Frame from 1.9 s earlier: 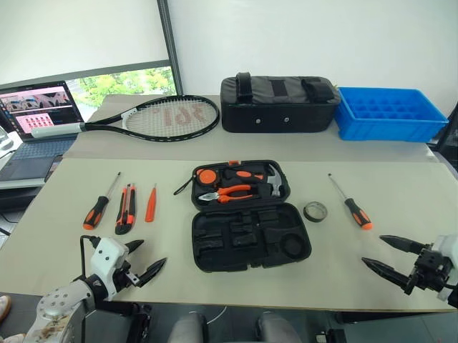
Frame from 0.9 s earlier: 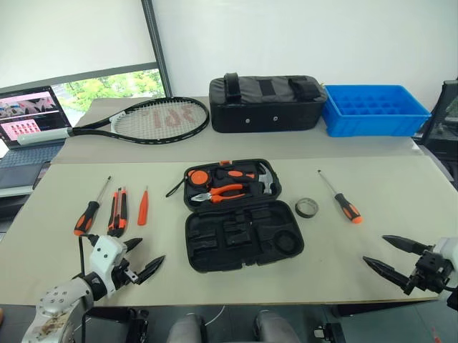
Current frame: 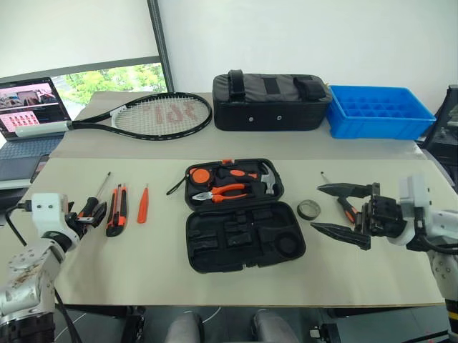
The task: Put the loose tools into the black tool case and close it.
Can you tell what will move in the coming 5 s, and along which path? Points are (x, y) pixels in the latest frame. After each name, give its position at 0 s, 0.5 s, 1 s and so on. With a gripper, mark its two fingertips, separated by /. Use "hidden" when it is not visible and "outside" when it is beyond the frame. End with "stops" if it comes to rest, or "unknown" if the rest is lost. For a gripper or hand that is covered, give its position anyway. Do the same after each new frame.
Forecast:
black and orange Phillips screwdriver: (90, 207) (90, 207) (76, 174) (184, 184) (231, 219) (228, 214) (223, 212) (226, 212) stops
left gripper: (74, 202)/(106, 202) (77, 213)/(102, 212) (68, 183)/(85, 183) (170, 183)/(178, 196) (212, 214)/(215, 227) (210, 210)/(213, 224) (207, 205)/(212, 218) (230, 188)/(233, 193) (236, 205)/(238, 211) (227, 194)/(229, 215) (217, 184)/(219, 218)
right gripper: (317, 187)/(310, 224) (314, 186)/(309, 224) (319, 185)/(312, 221) (339, 195)/(332, 228) (364, 209)/(351, 241) (366, 205)/(352, 236) (364, 201)/(350, 232) (363, 203)/(349, 234) (362, 204)/(348, 233) (359, 205)/(348, 223) (356, 206)/(348, 213)

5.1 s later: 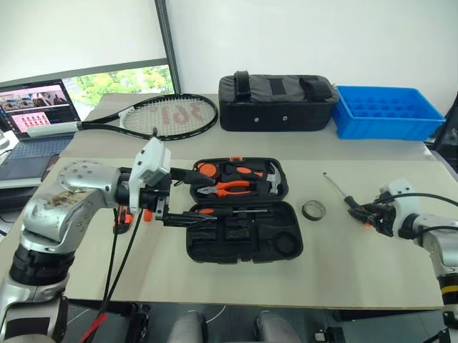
black and orange flathead screwdriver: (350, 202) (293, 185) (258, 217) (254, 219) (253, 219) (253, 220) (252, 220) (256, 220) stops
left gripper: (215, 182)/(218, 219) (183, 198)/(192, 234) (169, 210)/(180, 246) (170, 213)/(182, 249) (169, 213)/(181, 248) (168, 213)/(180, 248) (166, 214)/(178, 248) (135, 186)/(166, 194) (132, 191)/(162, 191) (138, 196)/(161, 196) (145, 202)/(160, 200)
right gripper: (356, 206)/(348, 211) (302, 184)/(297, 195) (268, 209)/(266, 224) (264, 207)/(266, 232) (258, 207)/(260, 229) (254, 211)/(254, 224) (250, 215)/(249, 219) (268, 189)/(267, 212) (308, 174)/(303, 204) (318, 171)/(316, 201) (328, 167)/(329, 198)

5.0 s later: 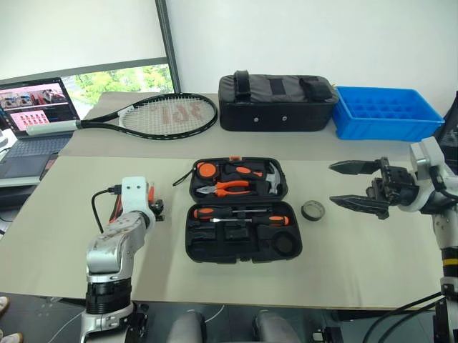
orange voltage tester pen: (150, 202) (182, 164) (225, 224) (223, 229) (222, 227) (219, 225) stops
left gripper: (145, 202)/(160, 200) (177, 163)/(188, 169) (217, 221)/(219, 229) (215, 225)/(218, 234) (221, 222)/(223, 230) (227, 219)/(228, 225) (233, 217)/(234, 222) (228, 209)/(230, 215) (183, 174)/(196, 182) (109, 206)/(135, 207) (118, 208)/(137, 207)
right gripper: (328, 167)/(329, 198) (336, 176)/(335, 206) (343, 182)/(342, 212) (346, 184)/(345, 215) (347, 183)/(345, 215) (347, 183)/(344, 215) (347, 183)/(344, 214) (346, 185)/(343, 217) (338, 175)/(336, 207) (327, 169)/(328, 202) (326, 170)/(327, 202)

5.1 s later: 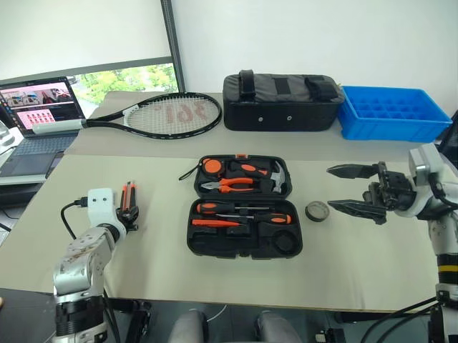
orange and black utility knife: (127, 206) (210, 187) (227, 242) stops
roll of black tape: (316, 212) (316, 212) (316, 212) (316, 212) (316, 212) (316, 212) (316, 212) (316, 212) (316, 212) (316, 209) (287, 236)
left gripper: (120, 209)/(137, 207) (202, 183)/(213, 199) (220, 232)/(218, 252) (225, 229)/(221, 252) (236, 207)/(238, 235) (240, 235)/(241, 239) (241, 234)/(242, 238) (243, 228)/(244, 233) (233, 189)/(238, 220) (220, 191)/(222, 237) (205, 202)/(209, 242)
right gripper: (326, 170)/(327, 202) (335, 177)/(335, 209) (346, 189)/(345, 222) (348, 191)/(346, 224) (348, 190)/(346, 222) (347, 189)/(345, 221) (340, 196)/(336, 226) (327, 204)/(322, 233) (314, 204)/(311, 226) (314, 211)/(313, 217) (284, 241)/(283, 249)

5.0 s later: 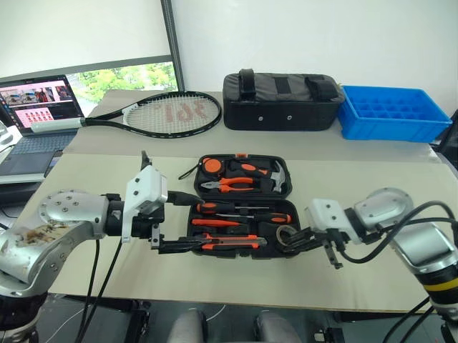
black and orange Phillips screwdriver: (228, 208) (228, 208) (227, 208) (225, 207) (223, 207) (222, 207) (223, 204) (222, 193) hidden hidden hidden
black and orange flathead screwdriver: (258, 217) (258, 217) (257, 217) (255, 217) (253, 216) (253, 215) (254, 211) (251, 201) hidden hidden hidden
orange voltage tester pen: (218, 223) (218, 223) (216, 223) (214, 223) (212, 223) (212, 223) (213, 219) (212, 207) hidden hidden hidden
orange and black utility knife: (230, 242) (230, 242) (228, 242) (227, 242) (226, 242) (226, 241) (227, 237) (224, 224) hidden hidden hidden
roll of black tape: (287, 236) (284, 242) (283, 242) (282, 242) (281, 240) (281, 238) (282, 232) (276, 222) hidden hidden hidden
black plastic tool case: (244, 207) (244, 207) (242, 207) (240, 207) (239, 206) (238, 204) (239, 197) (237, 180) (236, 185) (235, 199) (234, 205)
left gripper: (205, 202)/(209, 242) (209, 204)/(215, 246) (197, 186)/(208, 213) (184, 163)/(199, 174) (197, 169)/(205, 176) (203, 169)/(204, 174) (190, 162)/(191, 167) (190, 145)/(192, 150) (170, 149)/(177, 158) (139, 160)/(154, 174) (132, 151)/(152, 169)
right gripper: (284, 241)/(283, 249) (285, 231)/(283, 261) (279, 202)/(282, 223) (283, 179)/(286, 183) (281, 178)/(284, 182) (281, 176)/(283, 180) (282, 172)/(284, 176) (286, 163)/(286, 168) (282, 187)/(281, 195) (273, 227)/(272, 242) (264, 236)/(259, 252)

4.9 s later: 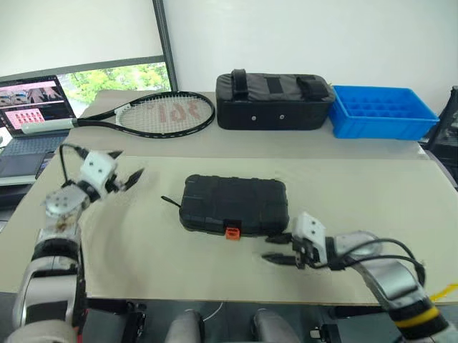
black plastic tool case: (234, 207) (233, 197) (233, 187) (233, 184) stops
left gripper: (123, 151)/(144, 169) (169, 154)/(186, 173) (215, 157)/(227, 177) (234, 159)/(245, 179) (235, 159)/(246, 179) (240, 168)/(247, 181) (241, 171)/(247, 181) stops
right gripper: (265, 239)/(261, 256) (262, 224)/(252, 238) (260, 208)/(243, 221) (255, 202)/(242, 209) (254, 203)/(244, 209) (255, 203)/(245, 209) (254, 202)/(244, 208) (254, 201)/(242, 206) (254, 200)/(241, 206) (259, 197)/(240, 208) (255, 203)/(234, 214)

